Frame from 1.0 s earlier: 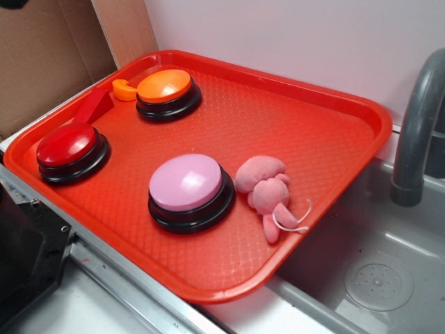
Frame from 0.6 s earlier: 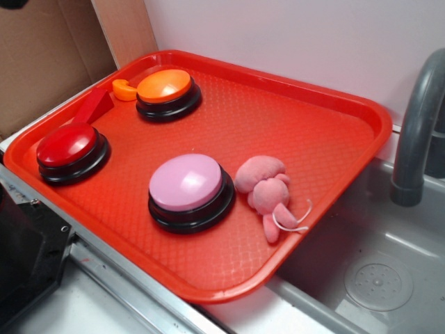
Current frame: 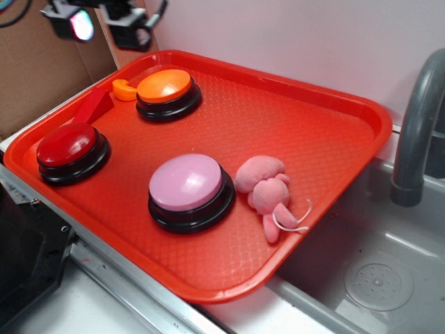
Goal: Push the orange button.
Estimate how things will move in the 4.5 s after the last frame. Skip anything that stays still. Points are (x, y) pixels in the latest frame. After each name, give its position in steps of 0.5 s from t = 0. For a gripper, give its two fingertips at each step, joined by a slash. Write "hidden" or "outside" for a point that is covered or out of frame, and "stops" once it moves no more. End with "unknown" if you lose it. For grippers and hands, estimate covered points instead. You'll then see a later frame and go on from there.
robot's right gripper: (83, 43)/(131, 49) (113, 68)/(156, 68) (112, 72)/(154, 65) (130, 74)/(171, 70) (151, 79)/(191, 83) (153, 78)/(191, 84) (133, 60)/(172, 64) (114, 49)/(155, 51) (107, 48)/(146, 51) (99, 36)/(137, 38)

